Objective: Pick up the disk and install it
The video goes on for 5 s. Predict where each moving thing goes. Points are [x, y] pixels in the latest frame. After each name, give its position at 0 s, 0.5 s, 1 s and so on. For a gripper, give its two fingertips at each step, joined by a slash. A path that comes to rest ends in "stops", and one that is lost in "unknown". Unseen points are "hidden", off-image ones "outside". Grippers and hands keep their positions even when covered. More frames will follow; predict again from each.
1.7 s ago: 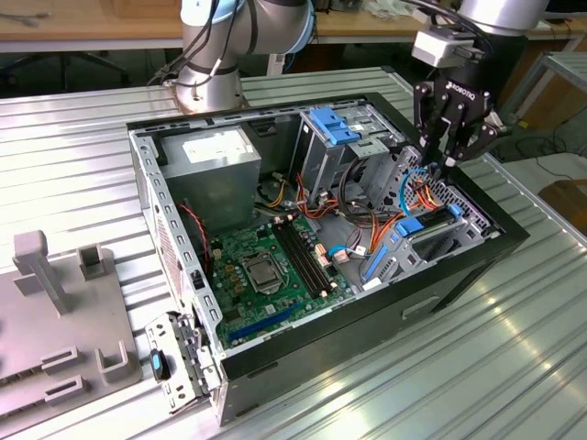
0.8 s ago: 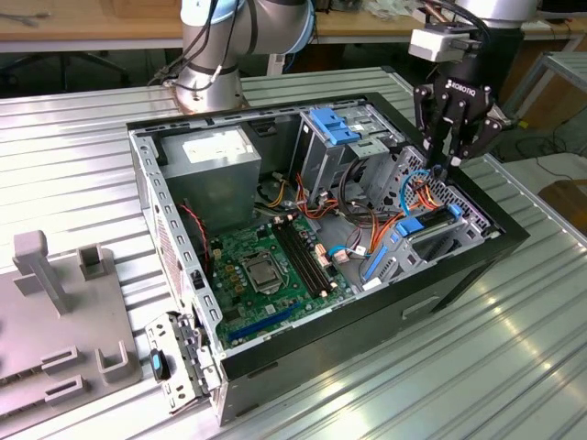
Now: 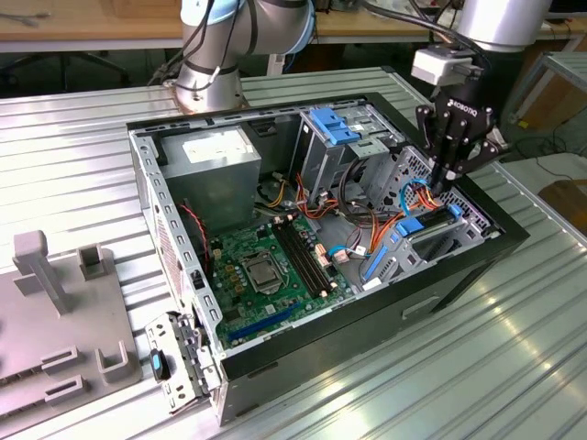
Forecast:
gripper: [436, 186]/[442, 190] [431, 186]/[436, 190] [435, 193]/[440, 197] [439, 199]/[444, 204] [436, 201]/[441, 206] [433, 204]/[438, 209] stops

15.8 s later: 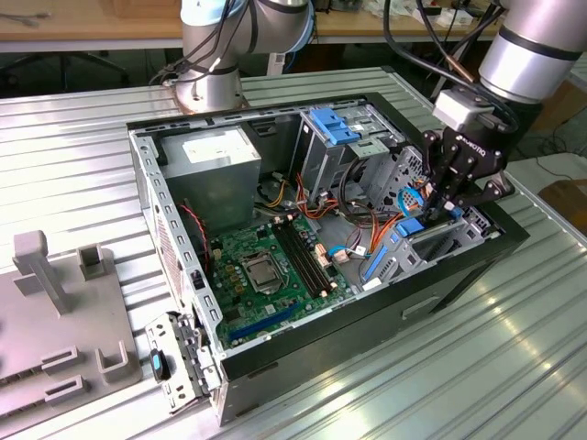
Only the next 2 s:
gripper: [432, 213]/[436, 217] [434, 209]/[441, 215] [439, 202]/[446, 209] [443, 205]/[443, 205] [443, 205]/[443, 205]

